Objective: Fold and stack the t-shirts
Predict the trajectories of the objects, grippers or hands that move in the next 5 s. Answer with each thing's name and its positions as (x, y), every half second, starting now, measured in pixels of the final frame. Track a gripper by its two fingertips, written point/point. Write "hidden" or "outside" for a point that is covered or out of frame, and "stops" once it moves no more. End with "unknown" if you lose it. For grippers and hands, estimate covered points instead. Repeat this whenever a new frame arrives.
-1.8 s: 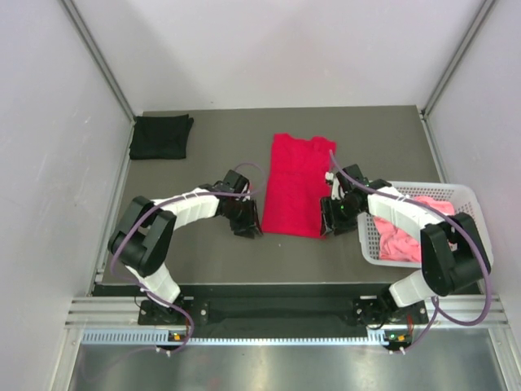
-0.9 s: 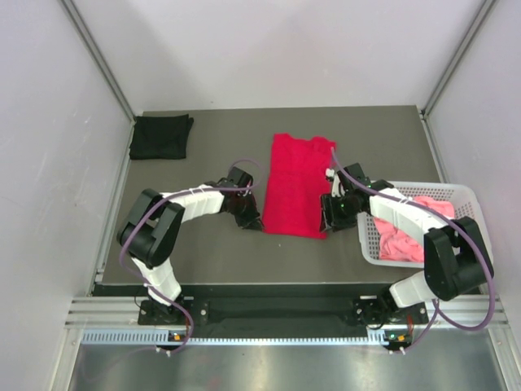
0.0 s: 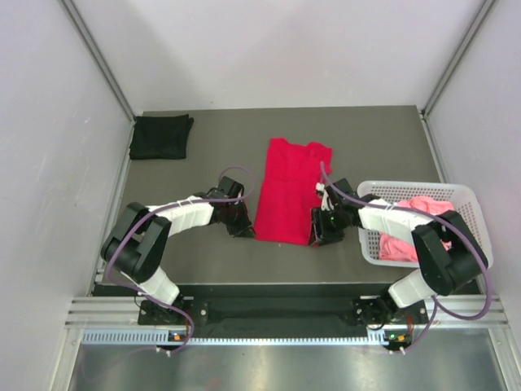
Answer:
red t-shirt: (291, 193) (290, 194) (283, 209) (287, 205) (287, 193) (287, 188) (288, 187) (286, 182) stops
robot's left gripper: (255, 235)/(255, 235) (254, 237)/(254, 237) (249, 255)/(249, 255) (254, 232)/(254, 232) (256, 178)/(256, 178) (259, 163)/(259, 163) (263, 162)/(263, 162) (260, 156)/(260, 156) (250, 155)/(254, 153) (262, 168)/(265, 167) (270, 190)/(272, 189)
robot's right gripper: (310, 244)/(319, 244) (316, 242)/(316, 242) (311, 257)/(311, 257) (321, 241)/(321, 241) (313, 188)/(313, 188) (311, 175)/(311, 175) (314, 172)/(314, 172) (314, 162)/(317, 163) (318, 166)/(324, 167) (309, 163)/(314, 164) (302, 160)/(306, 161)

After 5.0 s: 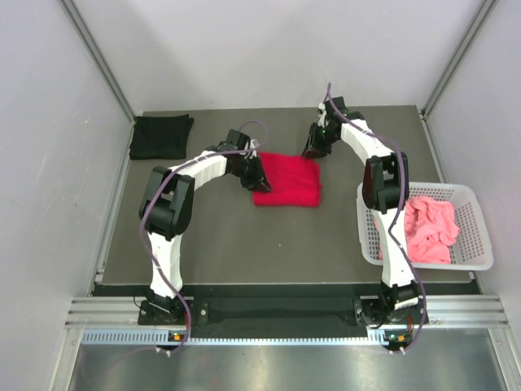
robot's left gripper: (270, 191)/(272, 190) (268, 184)/(270, 183) (270, 172)/(272, 171) (266, 169)/(268, 168) (279, 180)/(281, 179) (265, 199)/(266, 198) (266, 205)/(268, 204) (259, 194)/(261, 193) (258, 200)/(260, 200) (239, 174)/(252, 172) (247, 164)/(258, 162)
robot's right gripper: (302, 158)/(305, 159) (303, 158)/(308, 160) (298, 179)/(300, 180) (304, 205)/(304, 205) (286, 189)/(286, 189) (299, 201)/(299, 201) (305, 205)/(305, 205) (307, 191)/(307, 191) (313, 206)/(313, 206) (313, 187)/(314, 187) (317, 198)/(319, 198)

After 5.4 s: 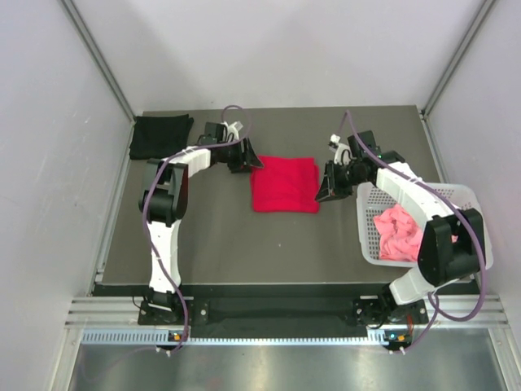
red t-shirt: (285, 185) (287, 185) (274, 181) (222, 161) (189, 144) (174, 132) (167, 129) (164, 131) (162, 132) stops
robot's left gripper: (253, 171)/(263, 167) (266, 172)/(268, 171) (248, 168)/(248, 168) (205, 132)/(205, 132) (181, 115)/(181, 115) (173, 103)/(173, 103) (164, 105)/(164, 105) (161, 109)/(161, 109) (152, 109)/(152, 109) (132, 109)/(143, 113) (158, 102)/(181, 107)
robot's right gripper: (316, 200)/(317, 200) (318, 212)/(320, 212) (315, 219)/(316, 219) (308, 231)/(309, 231) (304, 233)/(305, 233) (303, 229)/(304, 230) (302, 227)/(303, 227) (302, 226)/(303, 226) (302, 225)/(303, 225) (298, 217)/(299, 217) (302, 211)/(304, 211)

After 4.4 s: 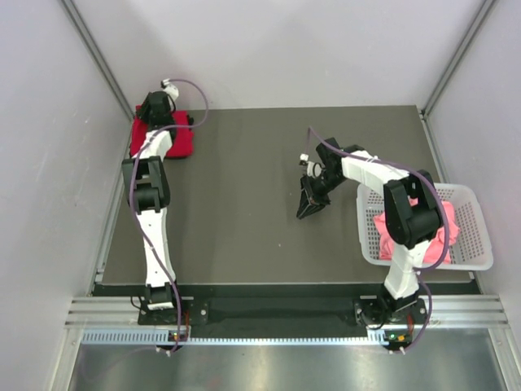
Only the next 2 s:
robot's left gripper: (136, 112)/(143, 115) (147, 101)/(170, 106) (249, 149)/(276, 157) (237, 214)/(258, 213) (234, 236)/(243, 231)
robot's right gripper: (298, 217)/(299, 217) (301, 211)/(303, 212) (313, 214)/(315, 214) (306, 226)/(310, 226) (311, 236)/(331, 234)

